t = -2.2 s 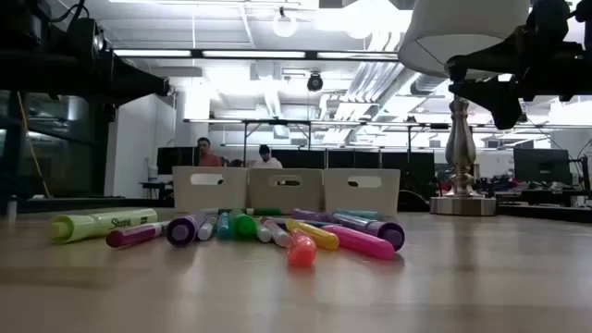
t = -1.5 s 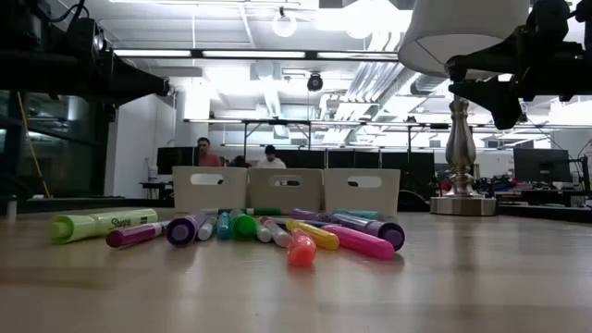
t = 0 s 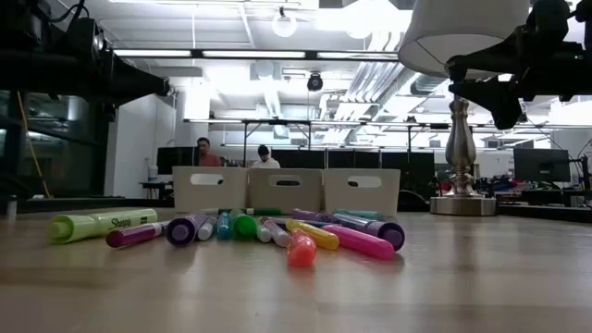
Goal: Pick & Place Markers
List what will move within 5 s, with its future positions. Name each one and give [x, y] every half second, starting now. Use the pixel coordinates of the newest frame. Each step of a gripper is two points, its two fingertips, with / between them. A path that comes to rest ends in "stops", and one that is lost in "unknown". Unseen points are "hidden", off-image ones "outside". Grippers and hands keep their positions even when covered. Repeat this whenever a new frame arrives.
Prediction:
robot's right gripper: [452, 66]/[447, 89] [452, 66]/[447, 89] [452, 66]/[447, 89] [452, 66]/[447, 89] [453, 75]/[448, 101] [449, 102]/[455, 122] [408, 124]/[428, 141] [409, 142]/[432, 158] [404, 127]/[422, 131] [380, 165]/[404, 165] [366, 194]/[394, 192]

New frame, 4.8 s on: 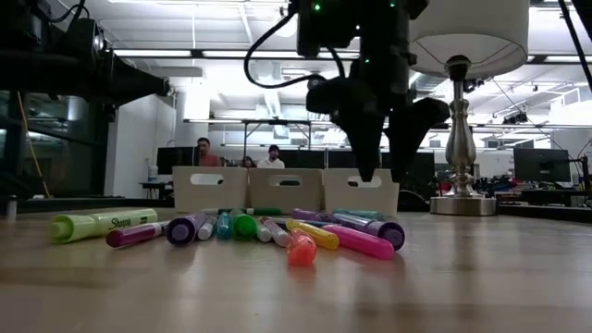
teal highlighter: [359, 216] [359, 216] [359, 216] [363, 216] [368, 216] [368, 217] [368, 217] [369, 217] [356, 184] [310, 130] [262, 79]
robot's left gripper: [164, 90]/[164, 87] [164, 90]/[164, 87] [164, 90]/[164, 87] [164, 90]/[164, 87] [164, 90]/[164, 87] [164, 90]/[164, 87] [164, 90]/[164, 87] [164, 90]/[163, 87] [164, 90]/[164, 87] [164, 90]/[164, 87] [163, 70]/[163, 66]
robot's right gripper: [369, 184]/[397, 183] [363, 204]/[392, 201] [361, 206]/[390, 204] [371, 222]/[400, 218] [369, 220]/[396, 216] [368, 244]/[394, 238] [372, 243]/[383, 240] [377, 240]/[383, 239] [364, 193]/[369, 193] [308, 135]/[313, 138] [255, 83]/[259, 89]

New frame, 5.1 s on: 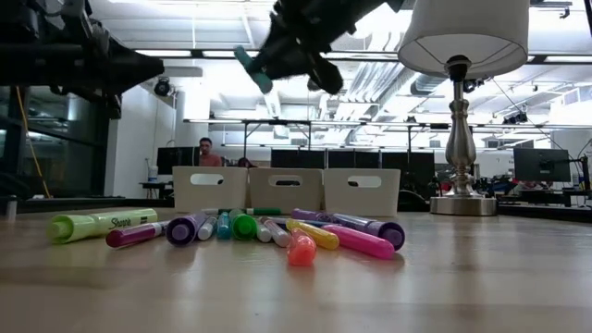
teal highlighter: [253, 69] [230, 19] [230, 2] [232, 5] [229, 20] [225, 44] [220, 67] [213, 106] [205, 155] hidden hidden
robot's left gripper: [164, 65]/[163, 61] [188, 44]/[181, 19] [211, 14]/outside [238, 8]/outside [246, 5]/outside [246, 8]/[245, 1] [236, 63]/[238, 59] [221, 119]/[224, 116] [215, 161]/[219, 159] [211, 163]/[224, 156] [242, 134]/[245, 126]
robot's right gripper: [245, 70]/[249, 76] [222, 20]/[225, 27] [222, 3]/[225, 10] [223, 4]/[226, 11] [224, 9]/[227, 15] [224, 6]/[229, 20] [288, 40]/[301, 53] [312, 60]/[325, 71] [312, 61]/[326, 71] [316, 77]/[331, 86] [318, 81]/[332, 91]

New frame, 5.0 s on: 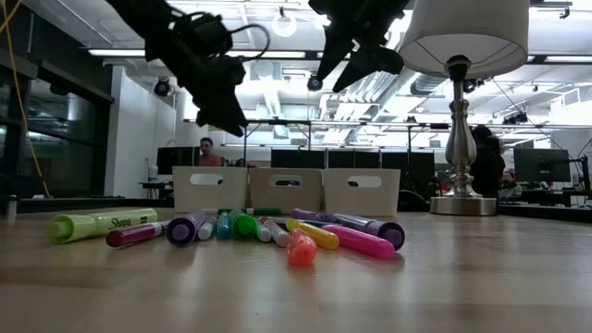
robot's left gripper: [242, 134]/[245, 126] [240, 144]/[237, 141] [232, 195]/[229, 198] [239, 193]/[238, 196] [247, 187]/[247, 188] [245, 193]/[245, 193] [249, 202]/[249, 202] [246, 204]/[246, 204] [244, 217]/[244, 217] [238, 222]/[238, 222] [238, 223]/[238, 223]
robot's right gripper: [318, 81]/[332, 91] [318, 81]/[332, 91] [317, 77]/[331, 88] [316, 75]/[330, 86] [315, 75]/[330, 86] [330, 32]/[343, 46] outside/[360, 3] stops

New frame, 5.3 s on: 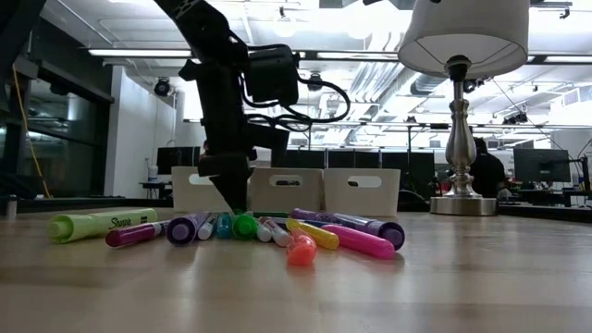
white marker with dark green cap: [244, 216] [221, 219] [216, 219] [216, 219] [216, 219] [216, 219] [217, 219] [240, 212] [258, 174] [276, 136] [282, 143]
robot's left gripper: [237, 223]/[237, 223] [243, 196]/[242, 195] [218, 184]/[210, 175] [203, 205]/[196, 204] [187, 233]/[182, 235] [183, 243]/[182, 244] [189, 241]/[188, 241] [204, 216]/[204, 216] [252, 168]/[253, 167] [292, 119]/[293, 118] [281, 150]/[282, 149]
robot's right gripper: outside/[362, 2] outside/[364, 4] outside/[367, 8] outside/[373, 14] outside/[373, 12] outside/[372, 12] outside/[374, 6] outside/[374, 5] outside/[374, 6] outside/[377, 9] outside/[379, 10]

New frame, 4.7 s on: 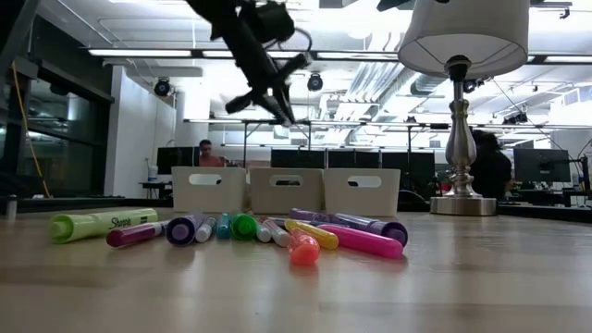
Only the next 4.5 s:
white marker with dark green cap: [283, 121] [281, 157] hidden hidden hidden hidden hidden hidden hidden hidden
robot's left gripper: [288, 127]/[289, 126] [281, 159]/[283, 159] [279, 168]/[283, 167] [281, 162]/[287, 160] [298, 103]/[299, 103] [285, 80]/[285, 80] [255, 69]/[255, 69] [231, 17]/[231, 17] outside [155, 6]/[155, 6]
robot's right gripper: outside/[377, 9] outside/[382, 13] outside/[384, 14] outside/[384, 14] outside/[385, 14] outside/[385, 14] outside/[376, 12] [302, 8]/[318, 28] [299, 55]/[319, 65] [317, 107]/[339, 113]

